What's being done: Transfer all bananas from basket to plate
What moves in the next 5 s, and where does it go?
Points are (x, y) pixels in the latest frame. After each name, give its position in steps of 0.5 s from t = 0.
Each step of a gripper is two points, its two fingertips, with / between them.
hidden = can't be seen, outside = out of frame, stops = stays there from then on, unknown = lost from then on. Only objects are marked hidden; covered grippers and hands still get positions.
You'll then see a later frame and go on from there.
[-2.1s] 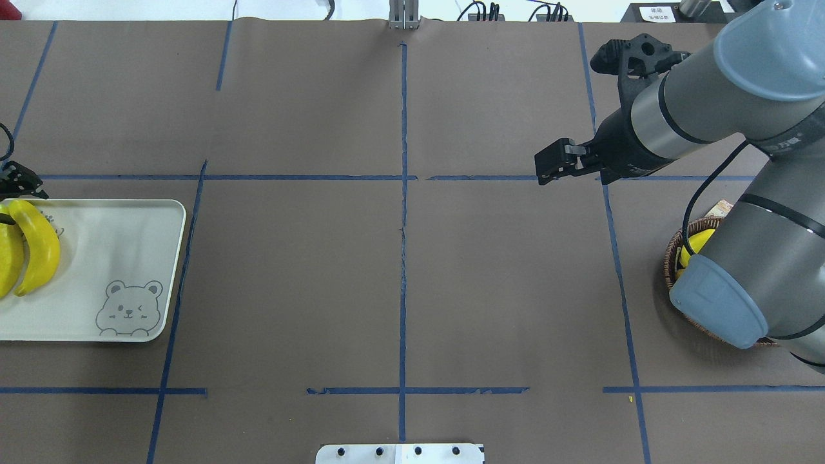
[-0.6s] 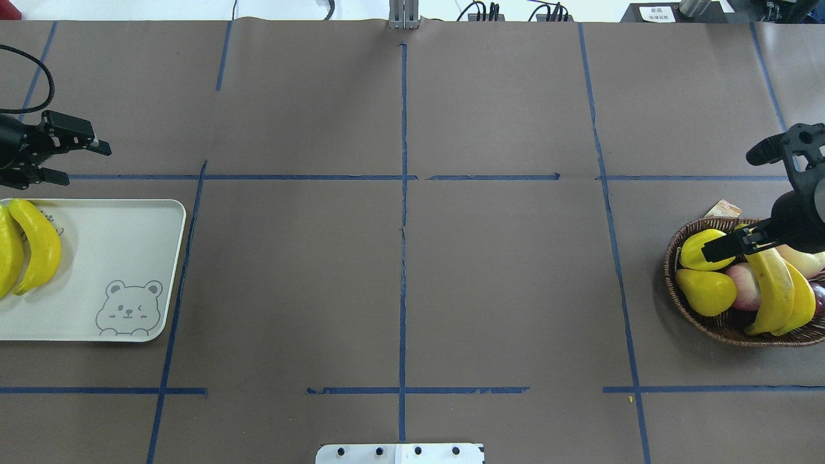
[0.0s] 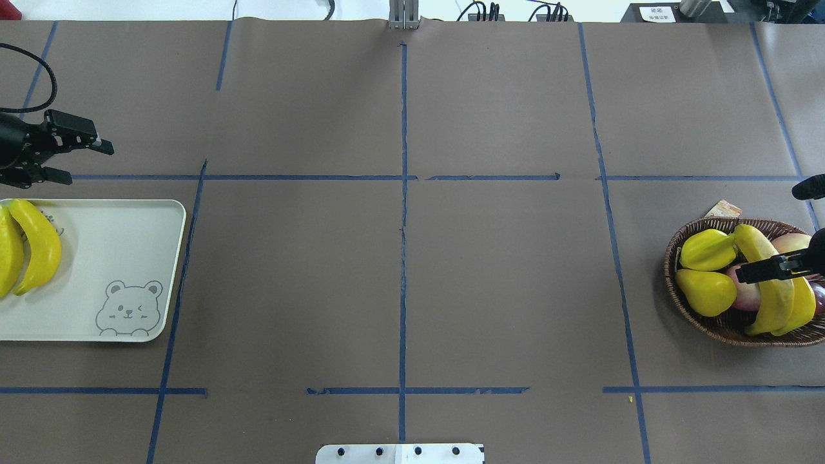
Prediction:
thick yellow banana: (770, 278) (770, 278) (770, 278) (770, 278) (770, 278) (768, 276) (772, 267) (784, 239) (755, 204) (673, 189) (566, 188)
robot's left gripper: (70, 177)/(109, 150) (72, 179)/(112, 152) (77, 183)/(116, 157) (77, 185)/(117, 159) (81, 188)/(121, 163) (82, 189)/(122, 163) (82, 189)/(122, 163) (91, 189)/(131, 164) (143, 174)/(182, 152) (201, 162)/(239, 141) (238, 163)/(277, 140)
robot's right gripper: (740, 276)/(791, 266) (756, 287)/(805, 281) (752, 293)/(796, 288) (743, 300)/(783, 294) (745, 304)/(780, 299) (751, 304)/(771, 301) (756, 297)/(776, 294) (768, 271)/(788, 270) (735, 234)/(752, 233) (627, 203)/(643, 204) (533, 201)/(550, 204)

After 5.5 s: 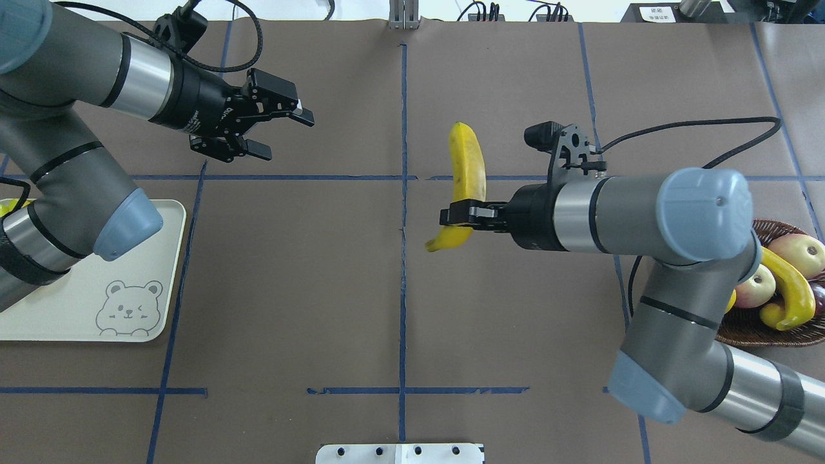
thick yellow banana: (465, 187) (429, 193) (411, 200) (402, 207) (401, 212) (400, 213) (400, 214) (400, 214) (397, 214) (351, 202) (297, 188)
robot's left gripper: (271, 154)/(311, 123) (322, 160)/(362, 125) (360, 168)/(400, 133) (380, 184)/(421, 151) (394, 182)/(425, 154) (397, 181)/(425, 157) (399, 182)/(423, 161) (403, 179)/(418, 166) (400, 177)/(415, 164) (373, 180)/(388, 168) (309, 161)/(323, 149)
robot's right gripper: (445, 216)/(464, 219) (392, 227)/(412, 230) (377, 231)/(398, 234) (376, 233)/(396, 236) (374, 237)/(395, 240) (373, 238)/(394, 241) (373, 238)/(394, 240) (373, 237)/(394, 240) (366, 231)/(414, 239) (373, 224)/(422, 233) (408, 223)/(460, 233)

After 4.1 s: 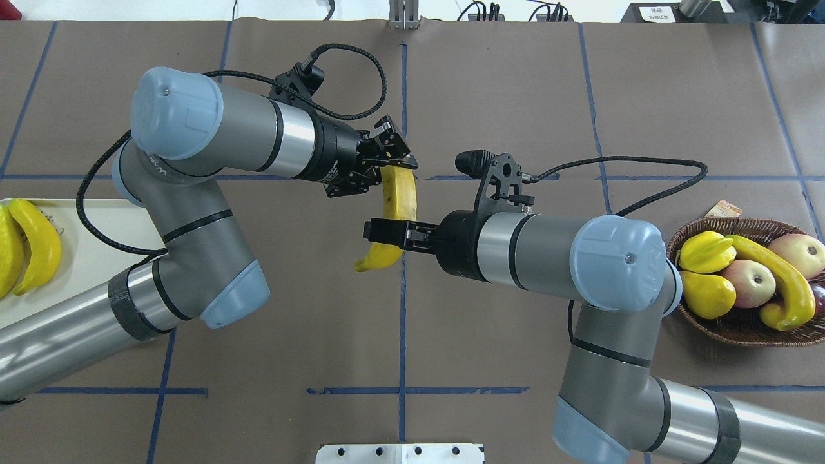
thick yellow banana: (397, 214) (343, 200) (290, 186) (222, 190) (149, 208) (95, 218) (65, 233) (64, 244) stops
robot's left gripper: (398, 177)/(413, 164) (367, 178)/(381, 166) (299, 159)/(313, 146) (219, 157)/(234, 145) (136, 187)/(151, 175) (71, 193)/(85, 180) (51, 206)/(65, 194) (33, 222)/(59, 197) (40, 212)/(75, 176) (103, 162)/(137, 124) (166, 145)/(198, 101)
robot's right gripper: (367, 230)/(415, 238) (375, 224)/(423, 233) (418, 220)/(470, 231) (481, 209)/(537, 217) (494, 211)/(550, 219) (493, 211)/(549, 219) (493, 211)/(549, 219) (493, 212)/(549, 220) (515, 210)/(571, 217) (550, 204)/(606, 207) (558, 201)/(614, 203)

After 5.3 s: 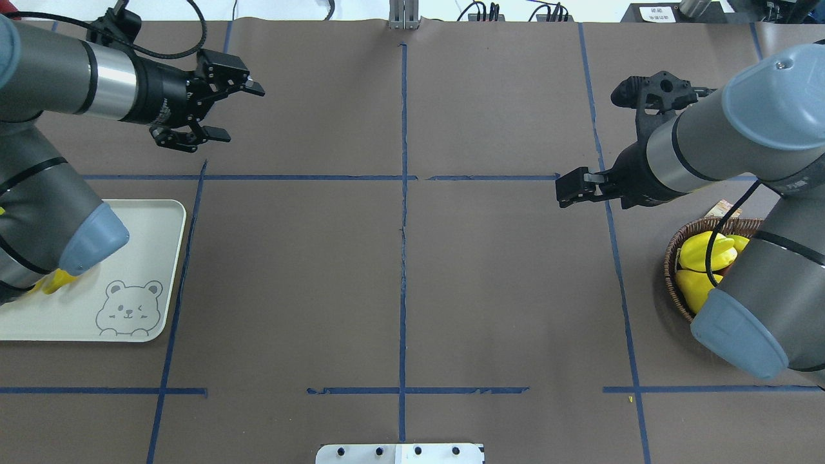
robot's left gripper: (224, 135)/(257, 94) (275, 160)/(312, 126) (280, 189)/(327, 175) (287, 207)/(336, 199) stops
robot's right gripper: (562, 202)/(618, 203) (596, 204)/(651, 201) (680, 213)/(733, 200) (759, 242)/(812, 223) (781, 260)/outside (786, 280)/outside (785, 291)/outside (784, 295)/outside (779, 297)/(822, 279) (781, 296)/(811, 284) (784, 295)/(806, 286)

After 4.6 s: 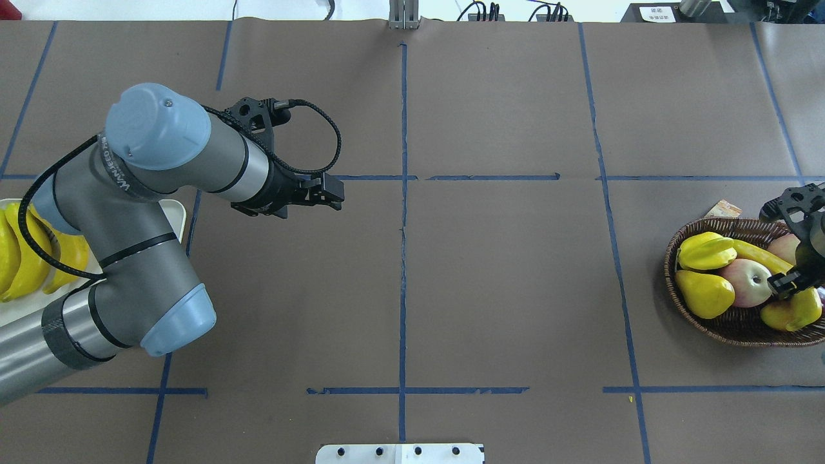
slender yellow banana: (785, 278) (785, 280) (785, 272) (785, 245) (785, 217) (732, 176) (647, 166) (562, 171) (501, 186) (452, 198) (434, 201)
robot's left gripper: (287, 212)/(336, 204) (287, 213)/(337, 205) (290, 217)/(339, 210) (290, 218)/(339, 211) (291, 217)/(340, 210) (295, 217)/(344, 208) (316, 214)/(363, 192) (333, 194)/(376, 163) (358, 176)/(397, 140) (377, 165)/(413, 126) (382, 167)/(417, 129)
robot's right gripper: (782, 296)/(809, 285) (785, 295)/(806, 286) (786, 293)/(807, 285) (801, 274)/(822, 266) (798, 239)/(821, 231) (738, 196)/(761, 191) (645, 185)/(667, 182) (559, 189)/(581, 188) (491, 203)/(511, 203) (449, 221)/(468, 223) (432, 223)/(451, 226)

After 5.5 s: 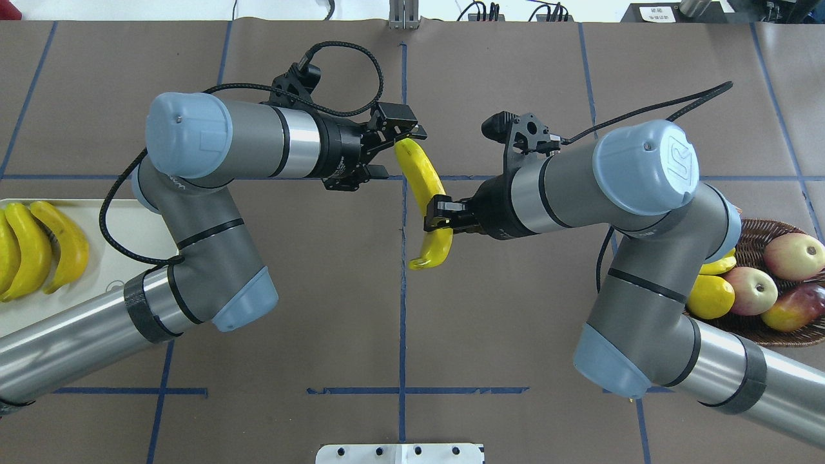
slender yellow banana: (429, 202) (424, 204) (422, 205) (420, 206) (421, 205) (419, 205) (395, 193) (332, 179) (230, 175) (139, 193) (102, 214)
robot's left gripper: (386, 171)/(421, 135) (392, 172)/(424, 141) (398, 173)/(424, 147) (405, 171)/(421, 155) (404, 171)/(420, 155) (400, 172)/(415, 157) (378, 163)/(393, 147) (315, 145)/(328, 129) (214, 140)/(227, 125) (118, 158)/(131, 146) (96, 177)/(107, 166)
robot's right gripper: (426, 224)/(446, 227) (419, 223)/(438, 226) (416, 222)/(436, 225) (416, 222)/(436, 225) (407, 218)/(450, 225) (408, 209)/(459, 218) (440, 187)/(491, 201) (490, 178)/(543, 189) (549, 182)/(604, 182) (565, 186)/(620, 183) (566, 187)/(620, 183)

